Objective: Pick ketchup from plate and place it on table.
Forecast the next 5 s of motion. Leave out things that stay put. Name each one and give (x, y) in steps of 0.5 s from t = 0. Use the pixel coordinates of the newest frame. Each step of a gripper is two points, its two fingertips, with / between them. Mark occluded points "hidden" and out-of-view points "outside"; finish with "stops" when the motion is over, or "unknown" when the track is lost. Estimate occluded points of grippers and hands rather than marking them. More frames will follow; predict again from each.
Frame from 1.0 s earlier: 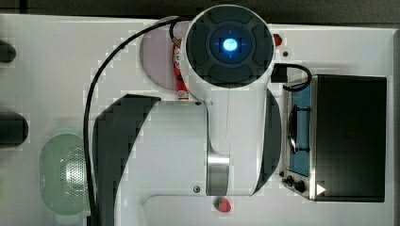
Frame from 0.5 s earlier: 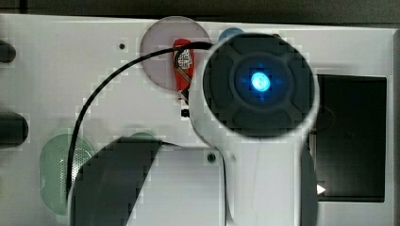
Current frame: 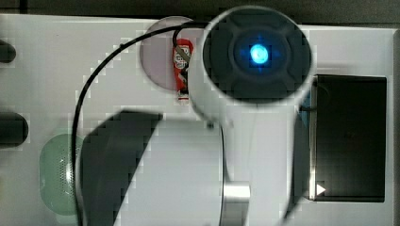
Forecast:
red ketchup bottle: (183, 68) (183, 68) (183, 68) hidden hidden hidden hidden hidden hidden (220, 123) (215, 132)
gripper: (230, 120)/(197, 87) (215, 94)/(188, 71) (208, 83)/(181, 71) (201, 71)/(175, 67) (196, 70)/(171, 69) (192, 67)/(174, 67) (192, 62)/(174, 60) (191, 61)/(170, 58) (216, 72)/(188, 67) (240, 117)/(218, 109) (225, 143)/(207, 137)

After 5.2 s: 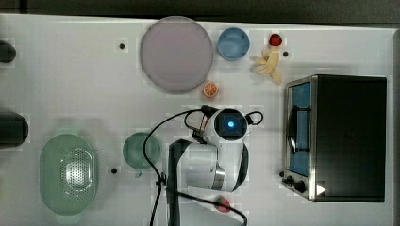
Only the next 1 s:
gripper: (222, 145)/(205, 139) (224, 144)/(199, 137) (227, 131)/(197, 114)

